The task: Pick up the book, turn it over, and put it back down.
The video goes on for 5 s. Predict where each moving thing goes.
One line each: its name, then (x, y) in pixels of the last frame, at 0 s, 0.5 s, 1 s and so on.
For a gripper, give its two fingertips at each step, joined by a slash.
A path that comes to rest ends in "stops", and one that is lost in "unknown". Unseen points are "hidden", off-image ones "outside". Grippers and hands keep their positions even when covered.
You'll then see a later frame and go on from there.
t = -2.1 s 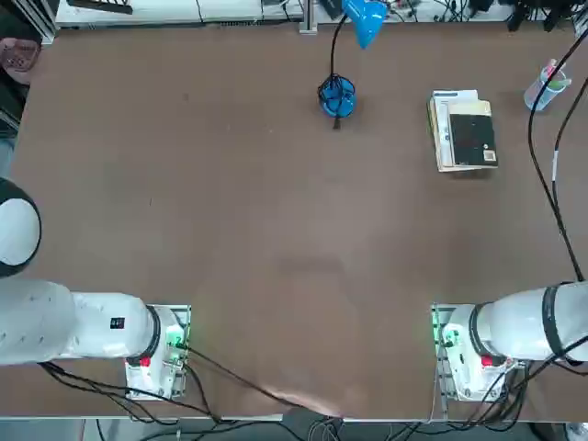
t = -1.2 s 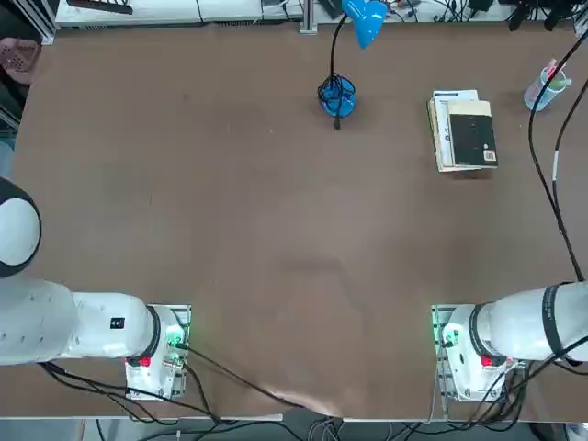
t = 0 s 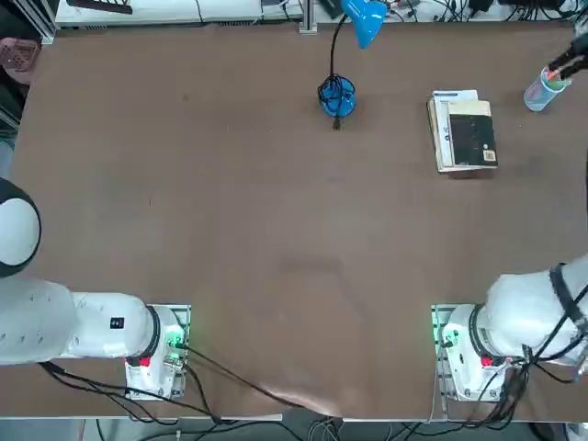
right gripper: (549, 68)/(561, 77) (548, 101)/(552, 113) (542, 110)/(542, 121) (529, 117)/(526, 128) (520, 119)/(516, 134) (512, 121)/(507, 139) (501, 121)/(495, 138) (497, 119)/(489, 135) (492, 123)/(484, 138) (489, 124)/(483, 138) (488, 127)/(484, 137)

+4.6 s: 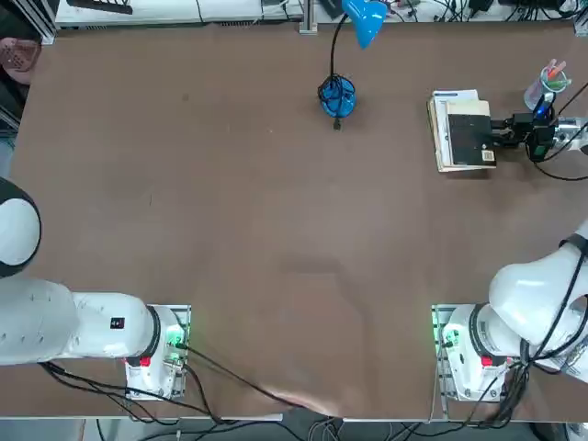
black book with cream band: (470, 133) (470, 133) (469, 133) (469, 133) (481, 124) (500, 114) (522, 102) (539, 89) (530, 86) (516, 87) (516, 87)
right gripper: (489, 125)/(483, 138) (488, 127)/(484, 136) (487, 129)/(485, 136) (486, 131)/(485, 135) (499, 117)/(499, 121) (520, 99)/(520, 103) (539, 81)/(540, 84) (550, 65)/(552, 67) (537, 59)/(540, 61) (519, 58)/(523, 59) (513, 62)/(516, 62)

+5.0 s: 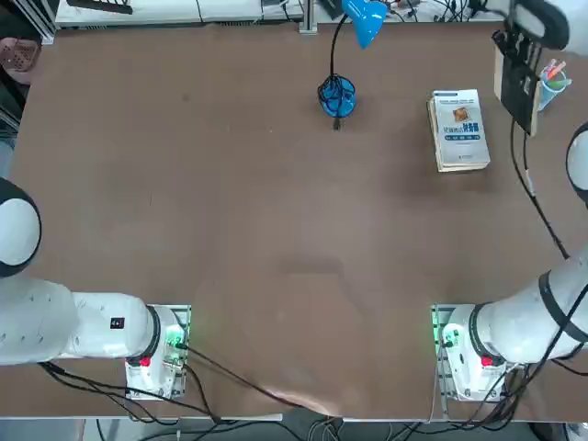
black book with cream band: (516, 87) (513, 88) (508, 89) (499, 93) (486, 101) (476, 109) (471, 115) (468, 118) (466, 120) (464, 123) (462, 124)
right gripper: (513, 62)/(516, 62) (506, 68)/(510, 68) (498, 75)/(502, 73) (488, 82)/(492, 80) (474, 93)/(477, 90) (463, 104)/(466, 100) (456, 111)/(459, 108) (453, 116)/(455, 112) (450, 119)/(452, 115) (447, 122)/(449, 119) (445, 125)/(447, 121)

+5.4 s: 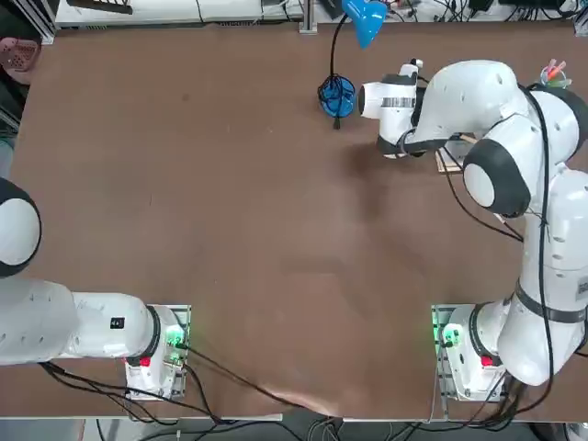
right gripper: (444, 127)/(446, 123) (443, 129)/(445, 125) (443, 130)/(445, 126) (443, 131)/(445, 124) (441, 133)/(444, 121) (437, 135)/(442, 117) (433, 136)/(440, 114) (431, 125)/(443, 103) (440, 100)/(459, 82) (458, 81)/(485, 66) (473, 66)/(503, 56)

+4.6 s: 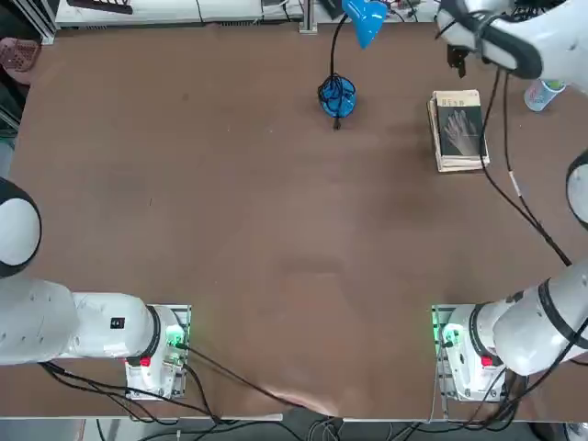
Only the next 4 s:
right gripper: (462, 76)/(492, 62) (477, 63)/(507, 54) (496, 53)/(527, 48) (507, 50)/(539, 46) (513, 48)/(546, 46) stops

